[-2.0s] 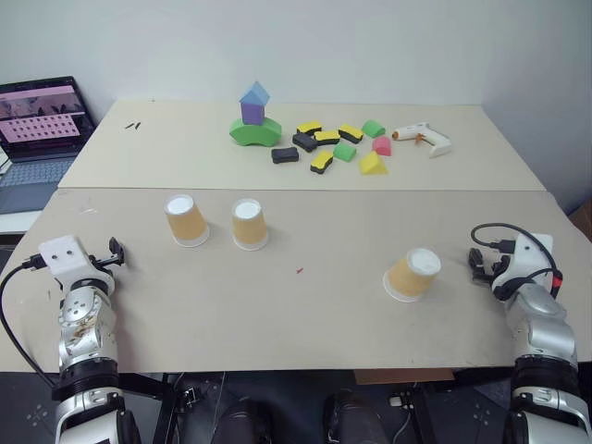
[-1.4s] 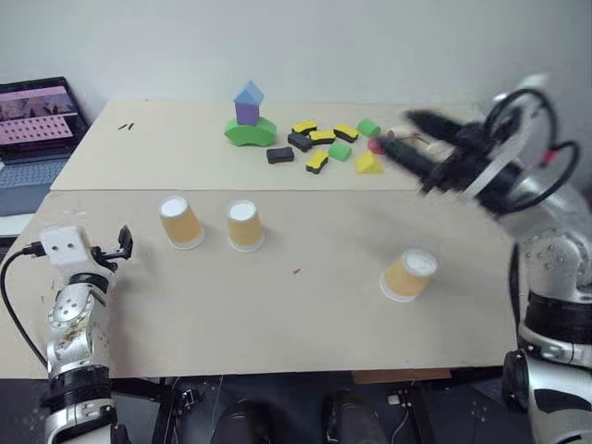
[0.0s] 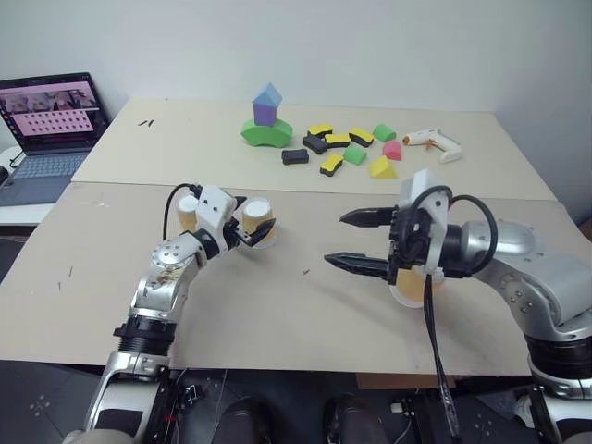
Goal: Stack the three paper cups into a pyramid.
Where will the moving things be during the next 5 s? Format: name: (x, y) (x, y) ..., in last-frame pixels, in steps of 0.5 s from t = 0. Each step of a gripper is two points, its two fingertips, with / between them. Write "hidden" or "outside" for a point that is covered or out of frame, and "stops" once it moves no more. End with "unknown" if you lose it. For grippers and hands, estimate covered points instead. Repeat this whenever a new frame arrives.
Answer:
tan paper cup: (259, 223) (259, 223) (261, 224) (281, 240) (303, 264) (311, 278) (307, 279) (312, 281) stops
tan paper cup: (195, 217) (195, 217) (198, 216) (199, 216) (200, 216) (200, 216) (200, 216) (203, 215) (206, 212) (209, 210) (213, 209)
left gripper: (276, 219)/(247, 197) (282, 224)/(250, 204) (281, 217)/(254, 202) (301, 234)/(277, 216) (327, 264)/(307, 237) (335, 282)/(319, 247) (323, 255)/(304, 220) (274, 235)/(237, 222) (234, 216)/(192, 213) (224, 195)/(190, 193) (225, 190)/(196, 187)
right gripper: (324, 257)/(339, 219) (328, 251)/(346, 214) (330, 252)/(348, 216) (330, 252)/(349, 216) (333, 254)/(353, 221) (336, 255)/(358, 222) (336, 256)/(356, 223) (337, 254)/(355, 222) (334, 255)/(352, 223) stops

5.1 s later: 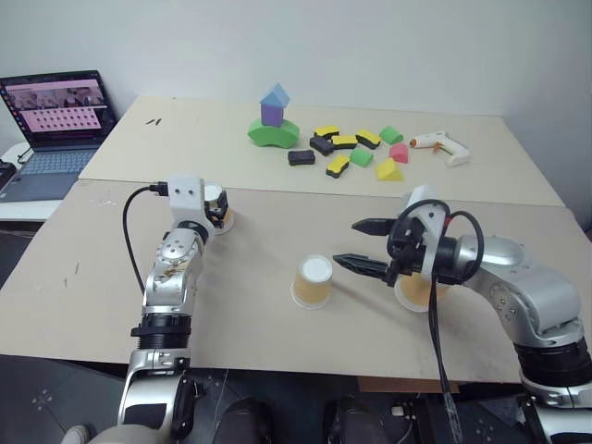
tan paper cup: (214, 209) (242, 203) (254, 275) (279, 282) (274, 286) (268, 289) (268, 289) (270, 288) (272, 287) (278, 282) (278, 282)
left gripper: (225, 190)/(197, 187) (257, 192)/(232, 177) (270, 275)/(260, 246) (294, 282)/(287, 254) (282, 293)/(276, 254) (265, 297)/(263, 254) (252, 313)/(250, 272) (247, 329)/(247, 300) (254, 313)/(254, 297) (262, 308)/(263, 292) (257, 286)/(255, 271)
right gripper: (333, 257)/(352, 226) (332, 258)/(351, 228) (335, 259)/(355, 229) (344, 255)/(366, 227) (346, 255)/(368, 227) (348, 254)/(370, 226) (348, 256)/(370, 228) (349, 257)/(370, 229) (350, 256)/(372, 229) (352, 257)/(374, 229) (386, 261)/(408, 233)

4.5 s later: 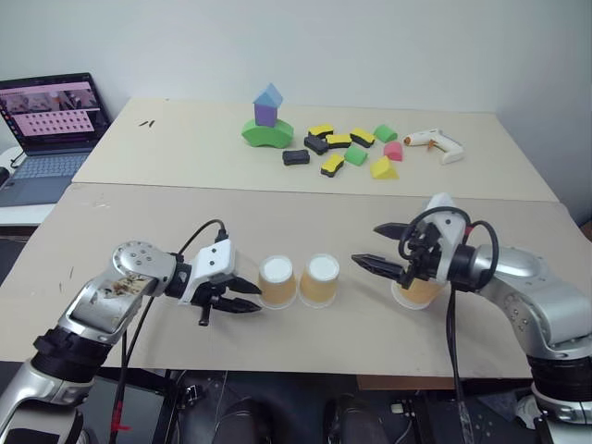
tan paper cup: (420, 282) (421, 283) (421, 283) (421, 282) (418, 278) (415, 275) (407, 242) (364, 224) (318, 232) (304, 241) (299, 246)
left gripper: (262, 308)/(263, 292) (257, 286)/(255, 271) (253, 265)/(248, 249) (241, 250)/(239, 234) (244, 249)/(243, 232) (244, 249)/(242, 232) (247, 249)/(245, 233) (252, 251)/(250, 234) stops
right gripper: (352, 257)/(374, 229) (386, 261)/(408, 233) (421, 266)/(442, 237) (437, 279)/(454, 249) (423, 286)/(439, 259) (408, 276)/(424, 249) (403, 243)/(419, 213) (364, 229)/(371, 187) (320, 239)/(319, 192) (302, 247)/(302, 205) (296, 249)/(293, 208)

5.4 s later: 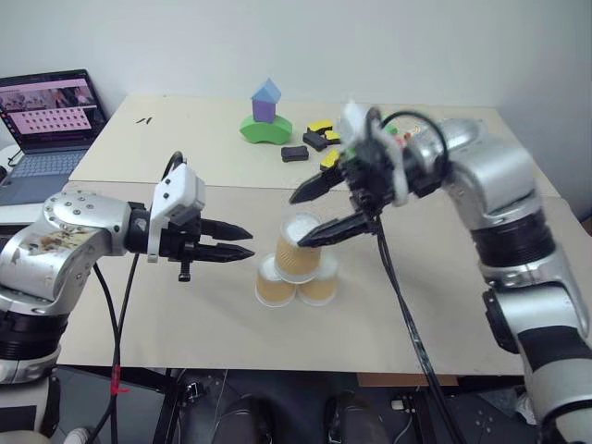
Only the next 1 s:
left gripper: (255, 253)/(253, 237) (197, 240)/(179, 232) (125, 225)/(87, 227)
right gripper: (297, 244)/(290, 202) (349, 218)/(360, 190) (409, 208)/(444, 203)

